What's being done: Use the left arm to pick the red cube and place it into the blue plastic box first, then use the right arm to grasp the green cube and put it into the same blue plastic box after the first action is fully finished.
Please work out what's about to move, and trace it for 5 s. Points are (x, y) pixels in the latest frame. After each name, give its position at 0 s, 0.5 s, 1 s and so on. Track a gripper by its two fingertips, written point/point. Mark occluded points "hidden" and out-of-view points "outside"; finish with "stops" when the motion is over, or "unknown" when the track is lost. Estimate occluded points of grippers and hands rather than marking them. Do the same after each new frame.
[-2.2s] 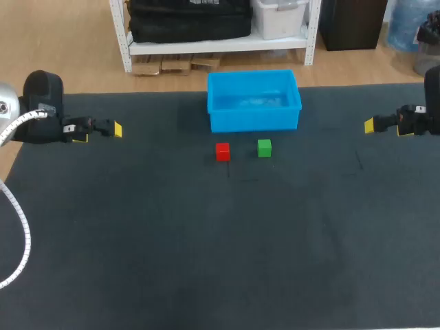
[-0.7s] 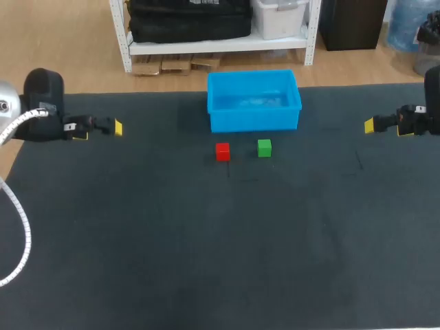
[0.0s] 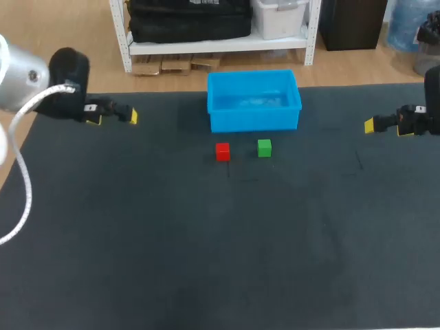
robot's left gripper: (99, 121)/(132, 121) (127, 112)/(161, 114) (144, 110)/(180, 111) (152, 109)/(189, 111) (166, 107)/(204, 110) (177, 111)/(214, 115) (190, 116)/(227, 120) (192, 124)/(228, 127) (197, 133)/(233, 136) (196, 143)/(233, 142) (197, 145)/(233, 144)

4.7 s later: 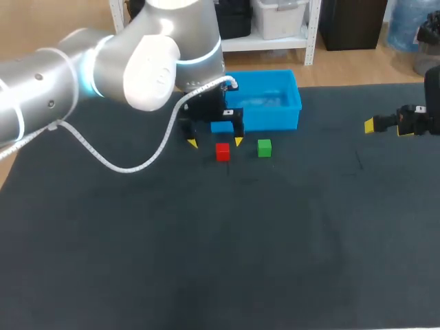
red cube: (223, 152) (223, 152) (223, 152) (223, 152) (223, 152) (223, 152) (223, 152) (220, 152) (218, 148) (217, 139) (216, 129)
robot's left gripper: (196, 144)/(233, 143) (198, 145)/(235, 144) (200, 147)/(237, 146) (200, 150)/(236, 149) (199, 155)/(235, 155) (200, 155)/(235, 155) (202, 155)/(233, 155) (211, 155)/(224, 155) (211, 152)/(223, 152) (209, 144)/(221, 144) (208, 135)/(221, 136)

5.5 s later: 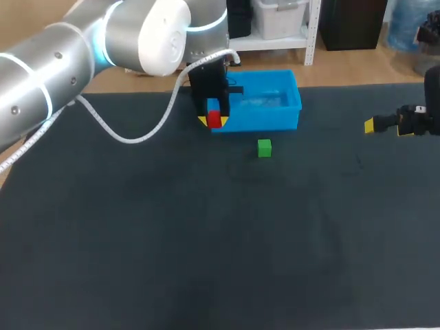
red cube: (214, 119) (212, 109) (210, 98) (209, 87) (212, 83) (216, 80) (219, 76) (227, 72) (230, 71) stops
robot's left gripper: (206, 122)/(219, 123) (204, 112)/(217, 113) (201, 95)/(213, 96) (202, 90)/(215, 90) (206, 88)/(218, 88) (211, 86)/(223, 86) (213, 80)/(225, 81) (222, 77)/(233, 77) (225, 76)/(236, 76) stops

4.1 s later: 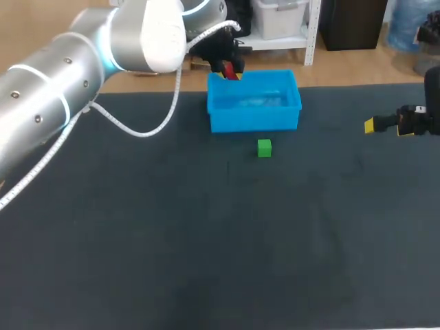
red cube: (231, 71) (231, 71) (232, 72) (230, 74) (233, 100) (223, 105) (219, 107) stops
robot's left gripper: (225, 76)/(237, 77) (226, 76)/(237, 76) (226, 76)/(237, 77) (224, 79)/(236, 80) (221, 78)/(238, 79) (214, 77)/(247, 78) (210, 75)/(243, 75) (198, 73)/(230, 72) (188, 81)/(220, 79) (178, 86)/(210, 84) (170, 88)/(201, 86)

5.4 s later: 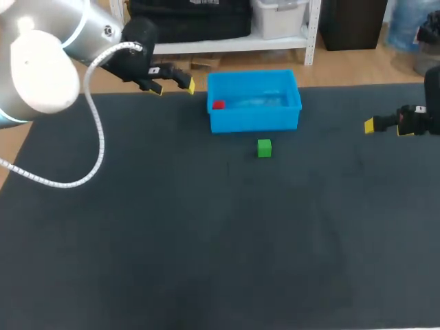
robot's left gripper: (160, 92)/(190, 91) (152, 95)/(180, 95) (147, 98)/(174, 98) (135, 102)/(162, 102) (133, 104)/(159, 105) stops
robot's right gripper: (366, 130)/(397, 132) (366, 130)/(397, 132) (366, 130)/(397, 132) (366, 130)/(397, 132) (366, 130)/(397, 132) (364, 129)/(395, 130) (351, 132)/(381, 130) (332, 133)/(364, 130) (315, 133)/(348, 130) (313, 135)/(347, 131) (310, 131)/(345, 127)

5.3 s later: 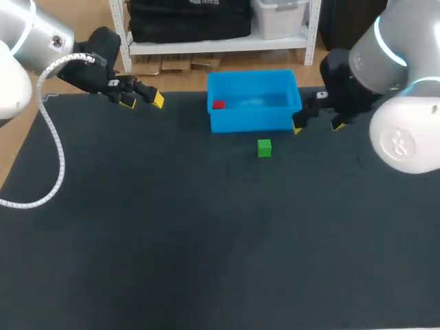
robot's right gripper: (295, 131)/(330, 128) (278, 132)/(314, 128) (268, 138)/(303, 132) (258, 140)/(292, 134) (250, 145)/(284, 138) (243, 149)/(277, 143) (239, 153)/(274, 147) (242, 152)/(276, 147) (246, 152)/(279, 146) (247, 150)/(280, 145) (257, 151)/(269, 150)

